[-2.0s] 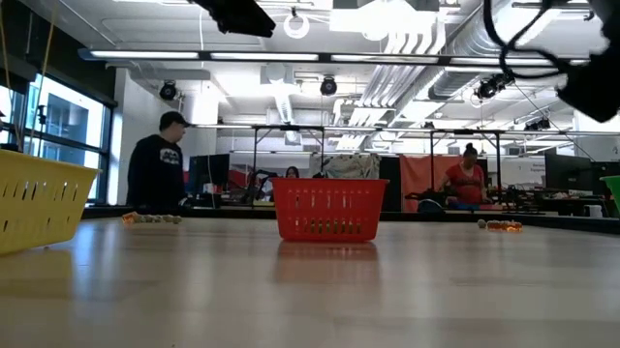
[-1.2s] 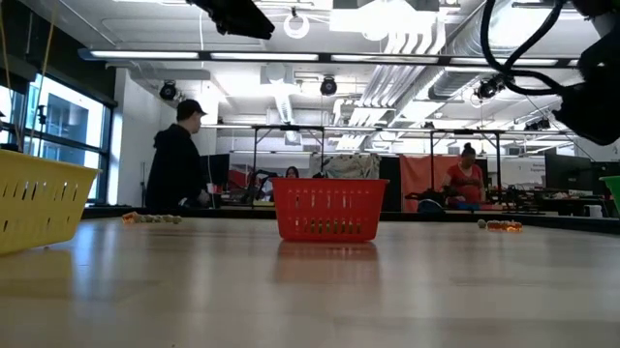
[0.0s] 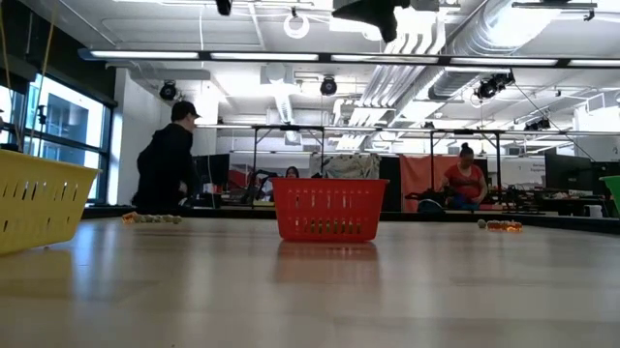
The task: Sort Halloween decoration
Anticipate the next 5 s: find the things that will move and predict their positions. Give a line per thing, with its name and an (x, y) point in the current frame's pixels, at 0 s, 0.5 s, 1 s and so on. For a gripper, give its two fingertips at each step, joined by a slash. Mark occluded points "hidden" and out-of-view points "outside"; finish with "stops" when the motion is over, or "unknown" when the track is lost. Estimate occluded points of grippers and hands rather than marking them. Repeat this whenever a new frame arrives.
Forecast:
robot's left gripper: outside outside (203, 113)/(217, 105) (129, 189)/(137, 192) (127, 208)/(130, 211) (132, 213)/(134, 217) (135, 215)/(137, 217) (132, 215)/(136, 217) (128, 222)/(132, 225) (126, 223)/(130, 225) (122, 222)/(124, 224)
robot's right gripper: outside/(333, 14) outside/(332, 10) outside/(332, 14) outside/(334, 21) (333, 4)/(337, 28) (333, 8)/(339, 32) stops

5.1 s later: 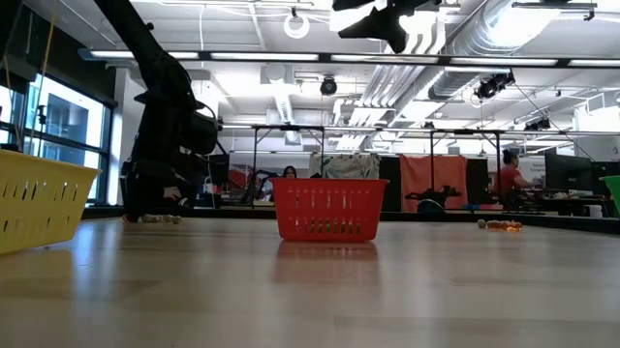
small translucent orange decoration: (130, 217) (130, 217) hidden hidden hidden hidden (284, 4) hidden hidden hidden hidden
robot's left gripper: (121, 222)/(124, 224) (122, 223)/(125, 225) (123, 223)/(124, 224) (133, 204)/(134, 203) (176, 167)/(179, 165) (251, 79)/(252, 72) outside (305, 0)/outside stops
robot's right gripper: (335, 11)/(341, 36) (336, 13)/(342, 37) (336, 13)/(342, 38) (337, 16)/(343, 40) (337, 7)/(341, 30) outside/(357, 12) outside outside/(310, 6) outside outside outside

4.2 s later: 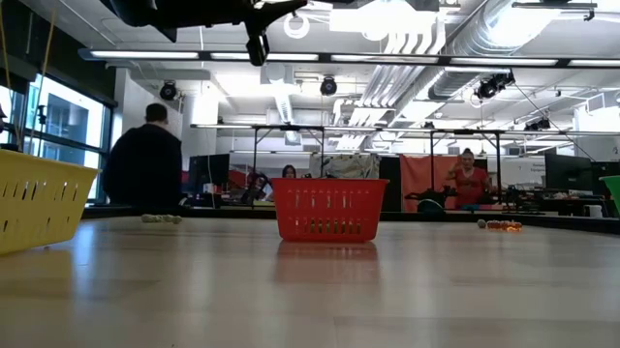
robot's left gripper: outside (305, 2)/outside (305, 4)/outside (290, 13)/outside (264, 91)/(267, 72) (262, 97)/(265, 78) (262, 97)/(265, 78) (262, 97)/(265, 78) (262, 96)/(265, 76) (278, 36)/(275, 12) outside
robot's right gripper: outside outside outside (302, 5)/(302, 5) (393, 49)/(391, 56) outside outside outside outside (448, 3)/(455, 39) outside/(385, 14)

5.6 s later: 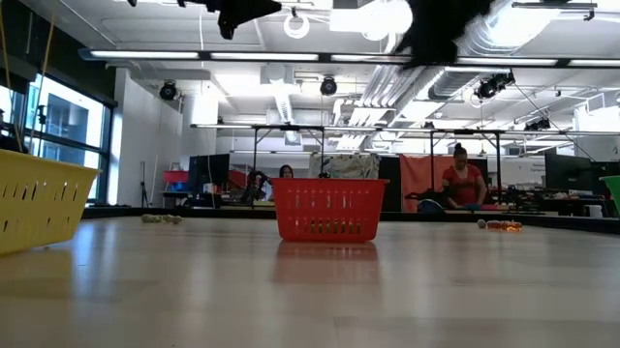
small translucent orange decoration: (512, 227) (512, 227) (512, 227) (512, 227) hidden hidden (393, 81) hidden hidden (417, 7) hidden
robot's left gripper: (281, 7)/outside (277, 19)/(279, 3) (276, 20)/(279, 3) (277, 20)/(279, 3) (277, 20)/(279, 3) (269, 17)/(272, 2) (271, 19)/(274, 0) (299, 5)/outside (299, 5)/outside (295, 18)/outside (294, 22)/(294, 2)
robot's right gripper: (391, 61)/(399, 76) (498, 190)/(521, 190) (514, 225)/(525, 221) (507, 232)/(516, 230) (512, 231)/(515, 230) (482, 180)/(485, 183) (373, 52)/(373, 60) outside outside/(346, 1) outside/(537, 18) outside

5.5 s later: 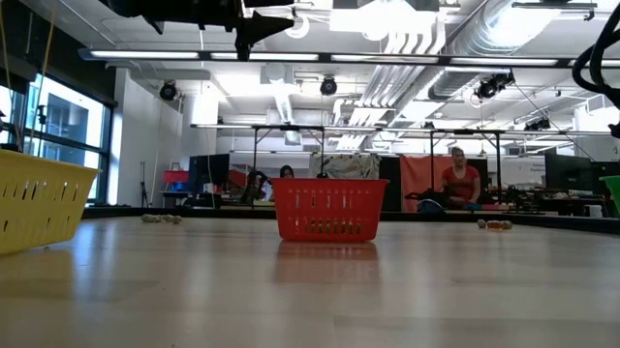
robot's left gripper: (294, 22)/(294, 2) (293, 22)/(294, 2) (290, 11)/outside outside outside (293, 2)/outside (293, 2)/outside (293, 4)/outside (290, 21)/(291, 5) (288, 26)/(291, 11) (288, 26)/(290, 11)
robot's right gripper: outside outside outside (409, 26)/(412, 54) outside outside (329, 4)/(333, 28) (449, 182)/(472, 179) (482, 216)/(508, 214) (475, 228)/(503, 228) (471, 227)/(499, 229)

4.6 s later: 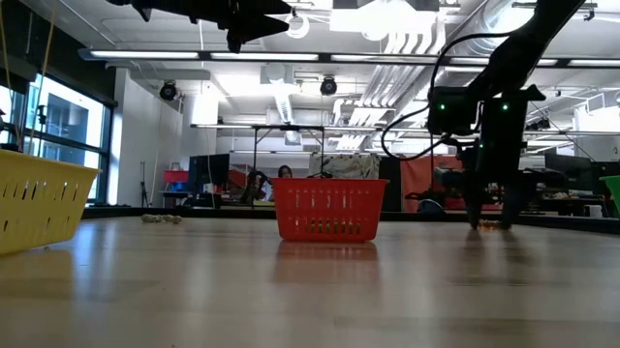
small translucent orange decoration: (490, 225) (488, 225) (485, 225) (489, 224) (458, 178) (429, 122) (408, 64) (395, 3) hidden hidden hidden
robot's left gripper: (288, 26)/(290, 11) (288, 26)/(290, 11) (288, 27)/(290, 11) (288, 27)/(290, 12) (288, 27)/(290, 12) (288, 28)/(290, 13) (288, 29)/(290, 13) (292, 8)/outside (294, 1)/outside (294, 4)/outside (293, 10)/outside
robot's right gripper: (473, 228)/(501, 229) (471, 228)/(500, 229) (482, 233)/(498, 233) (483, 227)/(492, 227) (456, 182)/(464, 185) (416, 99)/(421, 105) (405, 79)/(409, 86) outside/(391, 3) outside outside outside

